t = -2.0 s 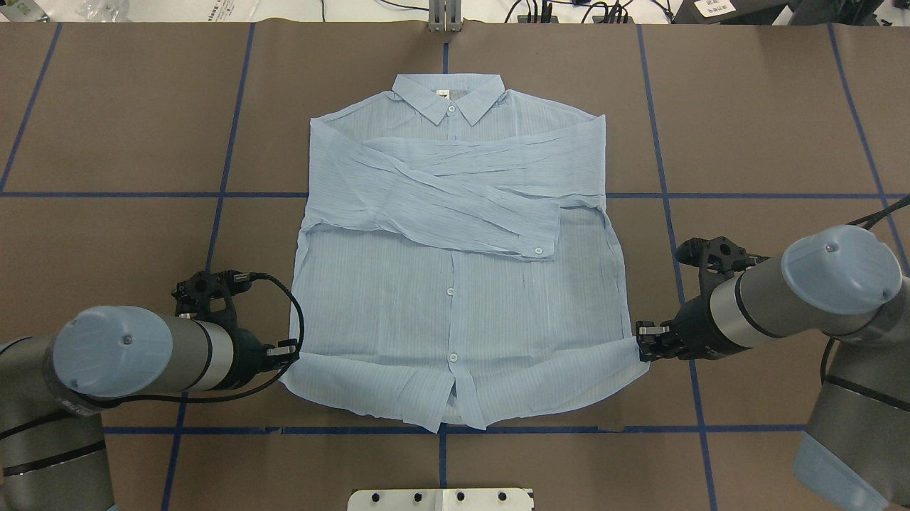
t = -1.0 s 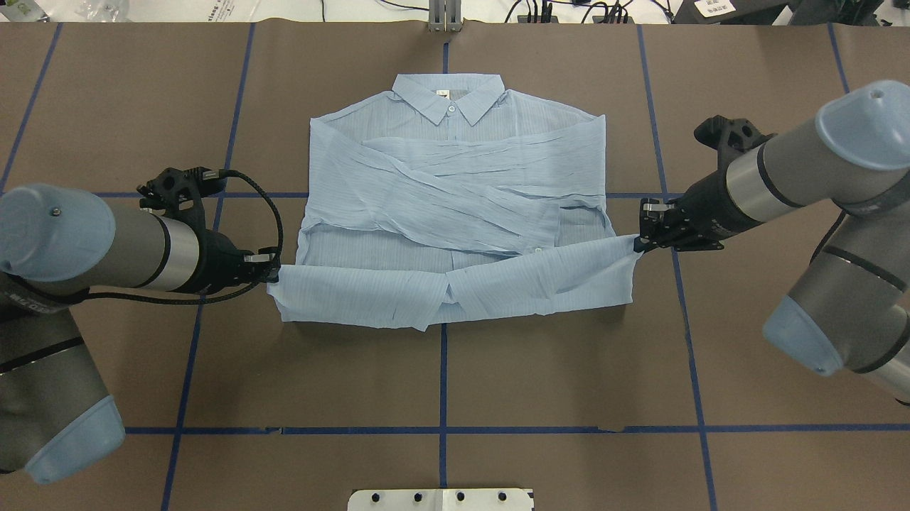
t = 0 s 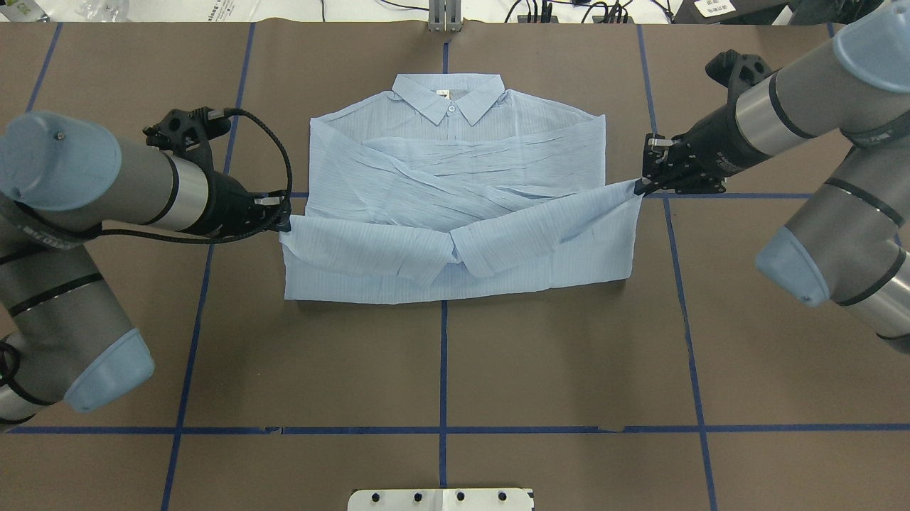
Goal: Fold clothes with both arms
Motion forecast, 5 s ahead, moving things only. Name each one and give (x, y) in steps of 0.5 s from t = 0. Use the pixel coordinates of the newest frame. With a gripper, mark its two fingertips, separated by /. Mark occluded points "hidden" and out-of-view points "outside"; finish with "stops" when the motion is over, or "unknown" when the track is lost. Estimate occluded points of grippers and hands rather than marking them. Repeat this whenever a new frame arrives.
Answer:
light blue shirt: (456, 196) (456, 181) (456, 176) stops
robot's left gripper: (274, 171)/(274, 171) (288, 143)/(288, 143) (302, 123)/(302, 123) (303, 123)/(303, 123) (301, 124)/(301, 124) (303, 122)/(303, 122) (301, 121)/(301, 121) (303, 119)/(303, 119) (301, 118)/(307, 116) (273, 114)/(314, 99) (270, 110)/(313, 95)
robot's right gripper: (629, 145)/(630, 145) (629, 123)/(630, 123) (612, 104)/(613, 105) (612, 103)/(612, 103) (608, 99)/(608, 99) (611, 99)/(612, 100) (614, 101)/(614, 101) (613, 100)/(613, 100) (602, 93)/(622, 103) (596, 92)/(641, 115) (596, 160)/(642, 179)

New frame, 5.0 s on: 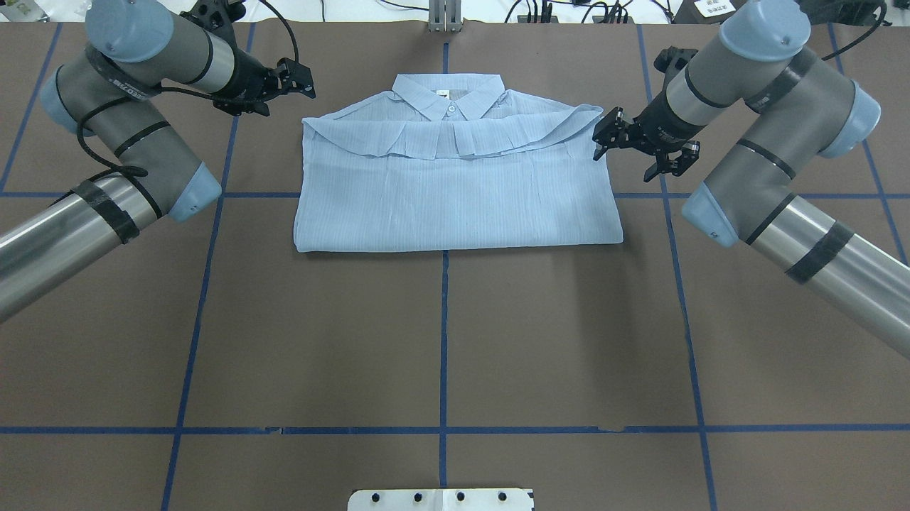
light blue shirt: (456, 170) (456, 170) (456, 170) (456, 170) (476, 187) (499, 207) (529, 255) (549, 334) (555, 358) stops
robot's left gripper: (270, 110)/(313, 95) (270, 110)/(312, 95) (272, 109)/(314, 93) (270, 109)/(312, 93) (269, 109)/(311, 92) (265, 106)/(308, 89) (260, 109)/(302, 92) (257, 111)/(299, 95) (260, 113)/(302, 97) (291, 167)/(333, 147) (355, 277)/(398, 252)
robot's right gripper: (595, 161)/(642, 180) (586, 200)/(632, 216) (588, 215)/(631, 228) (591, 223)/(619, 231) (609, 232)/(609, 232) (645, 267)/(645, 267) (673, 362)/(674, 362) (648, 506)/(649, 506) outside/(652, 510) (614, 382)/(668, 383) (643, 300)/(696, 309)

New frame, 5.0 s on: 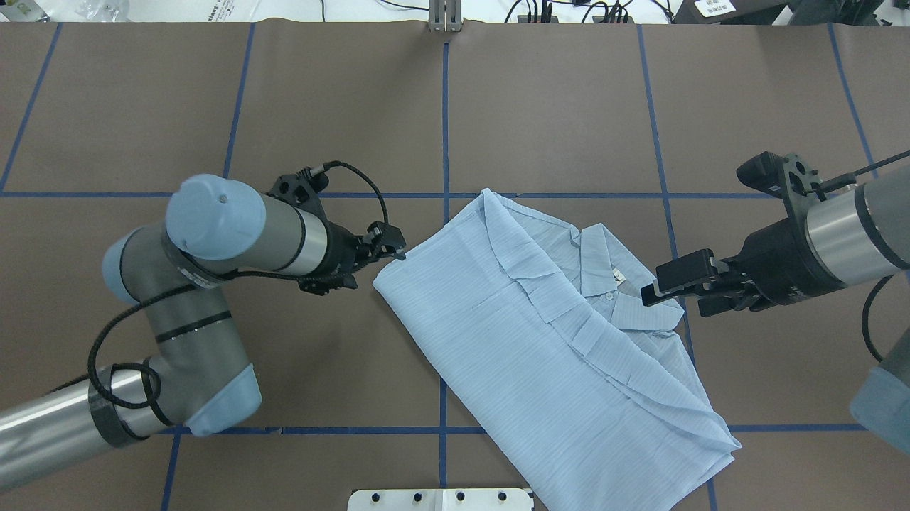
light blue shirt: (555, 358) (555, 358) (555, 358) (555, 358) (555, 358) (555, 358) (540, 348) (514, 331) (487, 299) (463, 262) (453, 247)
robot's left gripper: (355, 278)/(399, 253) (374, 316)/(417, 293) (371, 309)/(409, 288) (369, 305)/(405, 286) (373, 299)/(404, 282) (378, 296)/(404, 282) (389, 277)/(389, 277) (361, 219)/(362, 219) (367, 160)/(367, 160) (370, 109)/(370, 108) (364, 94)/(365, 94)
robot's right gripper: (643, 299)/(696, 309) (647, 287)/(699, 298) (647, 286)/(700, 297) (647, 286)/(700, 297) (648, 286)/(701, 297) (648, 286)/(701, 297) (649, 285)/(702, 296) (650, 277)/(703, 289) (645, 266)/(697, 277) (644, 258)/(697, 270) (638, 252)/(691, 263)

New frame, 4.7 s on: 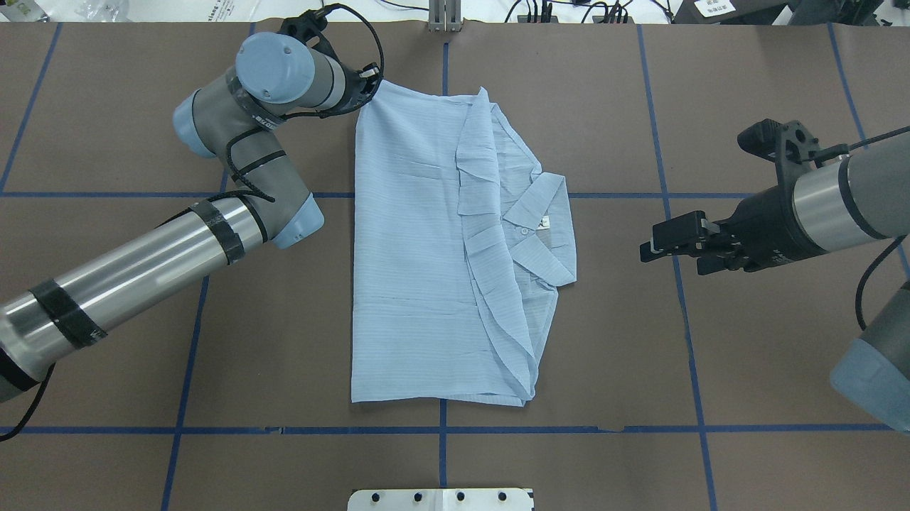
robot's left gripper: (366, 97)/(366, 97) (364, 94)/(366, 93) (338, 112)/(375, 92) (287, 134)/(334, 116) (247, 156)/(297, 143) (241, 163)/(292, 150) (241, 165)/(292, 153) stops
robot's right gripper: (642, 254)/(694, 266) (634, 248)/(687, 259) (615, 259)/(669, 267) (558, 279)/(616, 282) (500, 307)/(557, 295) (488, 343)/(539, 321) (488, 351)/(538, 327) (489, 352)/(537, 328) (494, 352)/(541, 328) (510, 336)/(557, 313) (556, 313)/(603, 288)

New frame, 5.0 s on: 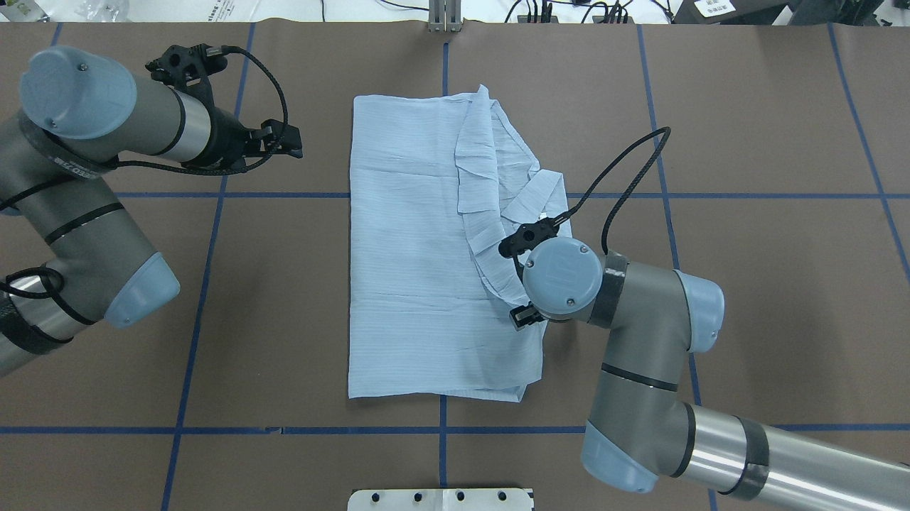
robot's left gripper: (248, 165)/(299, 152) (248, 165)/(299, 152) (248, 165)/(299, 153) (245, 167)/(296, 155) (245, 167)/(296, 155) (247, 166)/(298, 153) (251, 167)/(302, 154) (261, 167)/(312, 153) (268, 171)/(319, 156) (313, 241)/(364, 222) (349, 335)/(398, 313)
robot's right gripper: (557, 313)/(604, 288) (603, 305)/(652, 281) (544, 261)/(593, 238) (491, 236)/(537, 215) (491, 236)/(536, 214) (499, 236)/(543, 215) (544, 218)/(588, 196) (602, 181)/(646, 157) (579, 171)/(624, 147) (597, 204)/(646, 188) (601, 232)/(653, 222)

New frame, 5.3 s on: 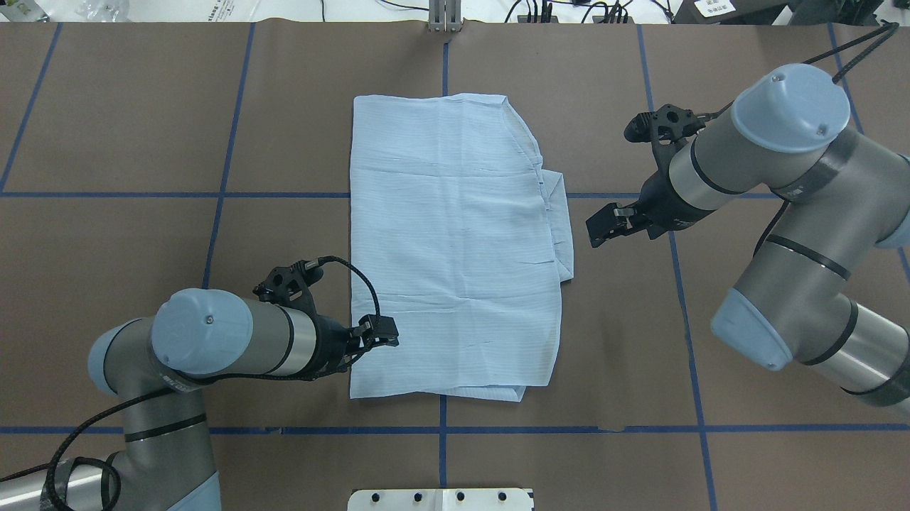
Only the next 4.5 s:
robot's left gripper: (347, 362)/(394, 339) (352, 384)/(396, 362) (349, 386)/(392, 365) (348, 388)/(390, 368) (347, 394)/(389, 374) (351, 394)/(388, 377) (356, 393)/(385, 379) (362, 390)/(381, 381) (374, 384)/(374, 384) (376, 383)/(376, 383)
robot's right gripper: (593, 242)/(646, 234) (585, 251)/(638, 243) (583, 251)/(636, 244) (583, 252)/(636, 245) (583, 252)/(635, 245) (583, 252)/(636, 245) (584, 252)/(636, 245) (585, 252)/(638, 245) (582, 256)/(635, 250) (548, 286)/(605, 292)

